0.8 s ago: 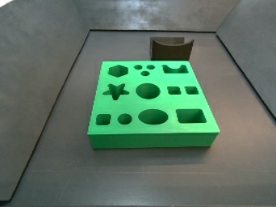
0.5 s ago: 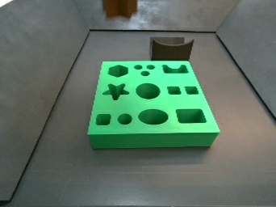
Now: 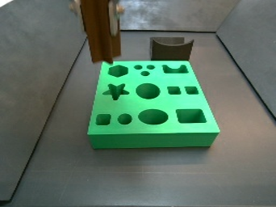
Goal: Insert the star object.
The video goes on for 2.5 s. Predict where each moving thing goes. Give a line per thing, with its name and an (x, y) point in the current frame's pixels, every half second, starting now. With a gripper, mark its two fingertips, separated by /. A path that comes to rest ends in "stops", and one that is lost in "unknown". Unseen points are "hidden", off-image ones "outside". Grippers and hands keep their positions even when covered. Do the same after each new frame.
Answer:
brown star peg: (103, 28) (117, 57) (116, 65) (119, 71) (113, 79) (109, 86)
green shape-sorting board: (151, 102) (151, 102) (151, 102) (151, 102) (147, 103) (144, 103)
robot gripper: (85, 31)/(114, 35) (102, 58)/(126, 65) (105, 65)/(124, 72) (111, 70)/(124, 78) (106, 76)/(117, 85) (103, 82)/(112, 91)

